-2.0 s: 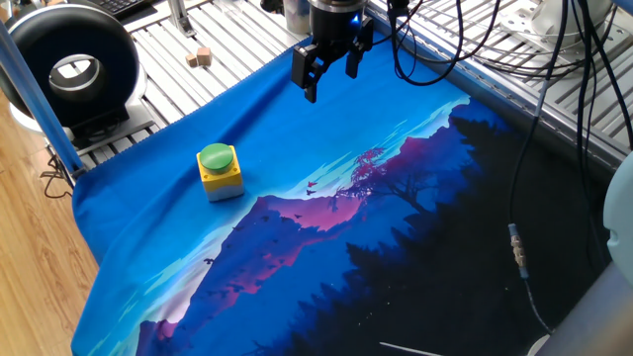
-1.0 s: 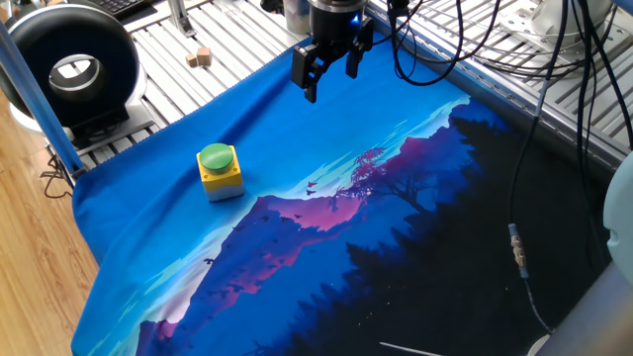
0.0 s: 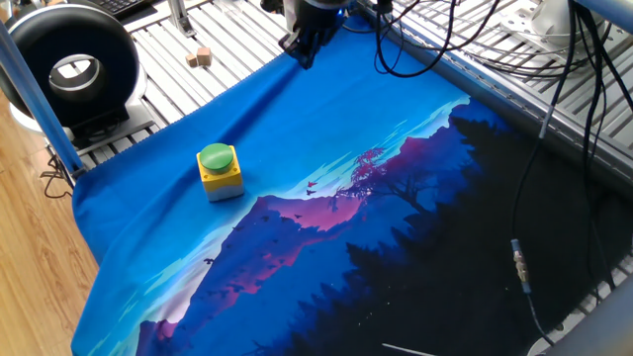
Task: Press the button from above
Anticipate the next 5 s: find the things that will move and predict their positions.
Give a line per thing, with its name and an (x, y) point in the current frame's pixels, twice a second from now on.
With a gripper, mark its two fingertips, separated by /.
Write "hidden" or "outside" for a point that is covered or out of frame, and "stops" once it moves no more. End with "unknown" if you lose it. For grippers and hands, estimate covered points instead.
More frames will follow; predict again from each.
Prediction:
gripper: (304, 67)/(304, 67) (303, 72)/(304, 72) (306, 84)/(307, 83) (313, 84)/(313, 84) (315, 84)/(315, 83) (314, 80)/(315, 80) (313, 71)/(314, 70) (305, 81)/(306, 81) (248, 101)/(248, 101) (212, 123)/(213, 122) (211, 147)/(211, 147)

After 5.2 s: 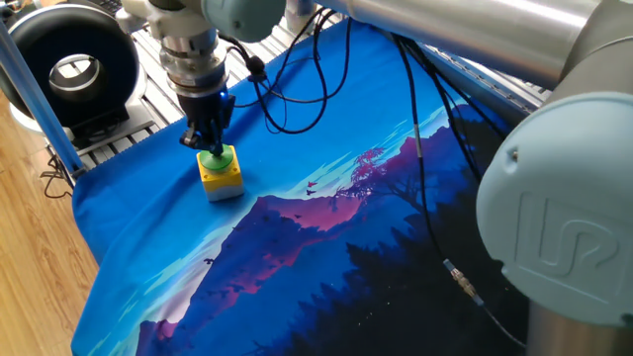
gripper: (217, 154)/(217, 153) (219, 155)/(219, 154) (217, 156)/(217, 155) (215, 157)/(216, 157) (218, 157)/(218, 156) (221, 143)/(221, 143) (220, 108)/(220, 108) (228, 85)/(228, 84) (225, 76)/(225, 76) (223, 77)/(223, 77) (237, 74)/(237, 74)

